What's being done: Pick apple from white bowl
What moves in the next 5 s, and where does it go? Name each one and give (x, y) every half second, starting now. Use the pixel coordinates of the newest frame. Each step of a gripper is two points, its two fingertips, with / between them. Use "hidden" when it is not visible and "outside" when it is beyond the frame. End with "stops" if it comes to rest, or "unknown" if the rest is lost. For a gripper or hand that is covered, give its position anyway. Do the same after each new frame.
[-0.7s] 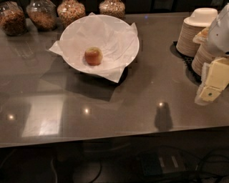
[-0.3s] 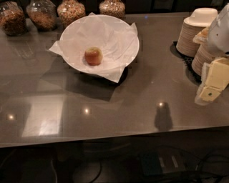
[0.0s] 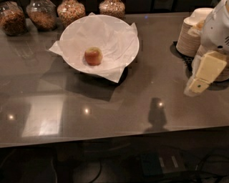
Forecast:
robot gripper: (189, 94)/(189, 32) (165, 75)/(175, 18) (146, 64)/(160, 12) (130, 56)/(145, 9) (116, 54)/(129, 9) (107, 54)/(117, 11) (104, 56)/(113, 13) (96, 52)/(101, 24) (91, 54)/(95, 30) (89, 58)/(92, 34) (89, 61)/(92, 38)

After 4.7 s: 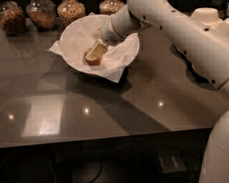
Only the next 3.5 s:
red-yellow apple: (93, 56) (93, 56) (93, 56) (93, 56) (93, 56) (92, 56) (92, 53) (92, 48)
robot gripper: (89, 59)/(92, 36) (89, 61)/(93, 39) (89, 64)/(93, 41) (90, 66)/(93, 44) (90, 68)/(91, 47) (89, 66)/(88, 50) (89, 63)/(87, 47) (90, 59)/(88, 42)

